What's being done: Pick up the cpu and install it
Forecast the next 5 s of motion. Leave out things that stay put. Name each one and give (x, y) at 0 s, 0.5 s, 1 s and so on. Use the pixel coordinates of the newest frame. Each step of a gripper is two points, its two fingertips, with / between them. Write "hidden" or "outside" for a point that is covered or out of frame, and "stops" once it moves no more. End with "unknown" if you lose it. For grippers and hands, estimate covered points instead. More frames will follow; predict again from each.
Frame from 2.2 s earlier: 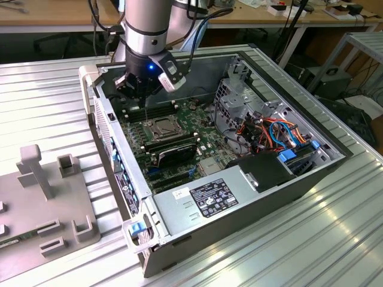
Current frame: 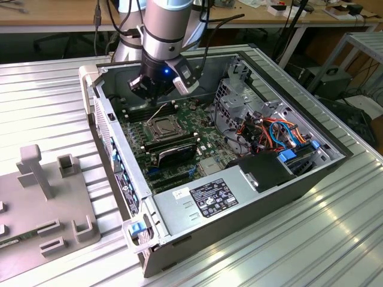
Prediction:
gripper: (152, 104)/(152, 104) (155, 104)/(154, 104) (155, 105)/(155, 105) (156, 106)/(156, 106) (157, 107)/(157, 107) (157, 108)/(157, 108) (159, 109)/(158, 109) (159, 109)/(159, 109) (160, 110)/(159, 110) stops

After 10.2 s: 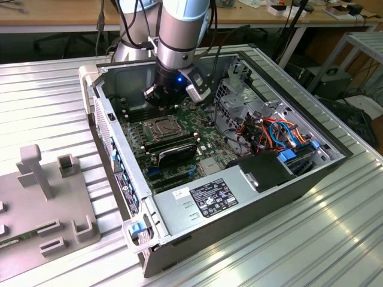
gripper: (164, 113)/(164, 113) (166, 116)/(166, 116) (167, 119)/(167, 119) (168, 119)/(167, 119) (168, 120)/(168, 120) (168, 120)/(168, 120) (168, 120)/(168, 120) (167, 121)/(166, 121) stops

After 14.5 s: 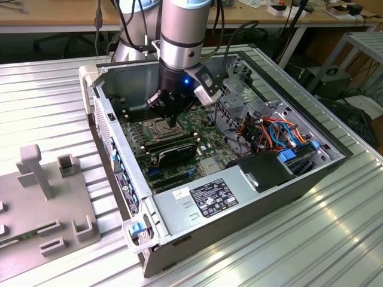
gripper: (172, 124)/(171, 124) (171, 125)/(170, 125) (169, 125)/(169, 125) (167, 126)/(167, 126) (167, 126)/(166, 126) (166, 127)/(165, 127) (164, 128)/(164, 128) (163, 130)/(163, 131) (162, 133)/(161, 133) stops

